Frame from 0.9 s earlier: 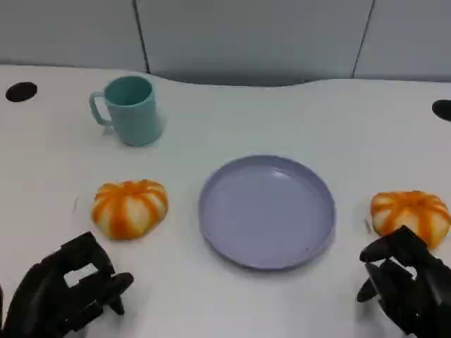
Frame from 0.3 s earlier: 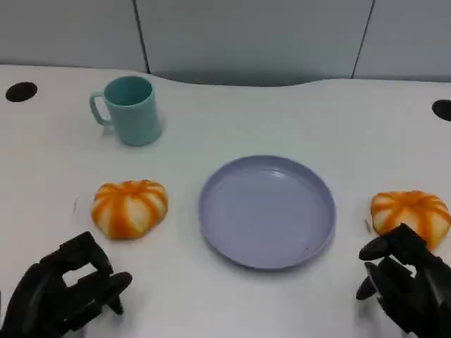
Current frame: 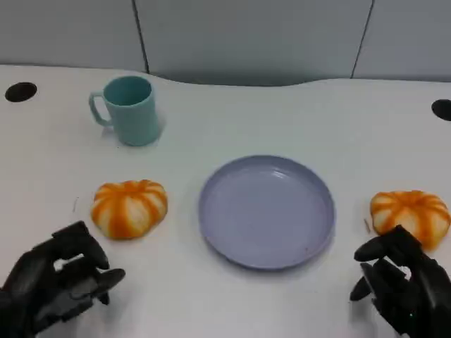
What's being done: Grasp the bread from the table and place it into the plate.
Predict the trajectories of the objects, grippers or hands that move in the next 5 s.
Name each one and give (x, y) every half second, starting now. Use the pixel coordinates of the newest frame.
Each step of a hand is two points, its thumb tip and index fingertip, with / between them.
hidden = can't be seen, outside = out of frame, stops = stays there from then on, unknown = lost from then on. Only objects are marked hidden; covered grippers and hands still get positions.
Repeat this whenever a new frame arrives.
orange striped bread roll: (130, 209) (130, 209) (130, 209) (133, 207) (136, 204) (140, 202) (147, 182) (193, 140) (253, 159) (266, 184) (271, 216)
left black robot hand: (123, 273)/(106, 267) (107, 250)/(122, 219) (115, 246)/(137, 156) (124, 238)/(142, 165) (134, 231)/(146, 174) (144, 224)/(150, 182) (154, 206)/(150, 167) (198, 175)/(192, 122) (249, 192)/(257, 141) (252, 205)/(275, 164) (261, 212)/(292, 152)
right black robot hand: (362, 264)/(356, 257) (349, 270)/(343, 263) (344, 269)/(339, 263) (344, 269)/(339, 264) (344, 269)/(339, 264) (344, 270)/(340, 264) (345, 269)/(340, 264) (342, 268)/(338, 262) stops

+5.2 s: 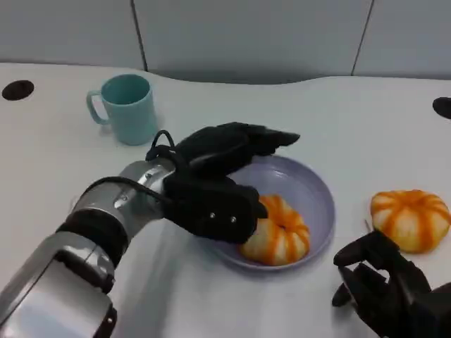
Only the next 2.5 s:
left black robot hand: (266, 213)/(298, 137) (228, 199)/(252, 108) (153, 225)/(155, 179) (123, 254)/(110, 246) (132, 263)/(113, 256) (133, 263)/(113, 256)
right black robot hand: (340, 268)/(335, 261) (340, 269)/(336, 263) (342, 271)/(338, 265) (348, 271)/(343, 264) (355, 269)/(351, 263) (355, 269)/(351, 263)

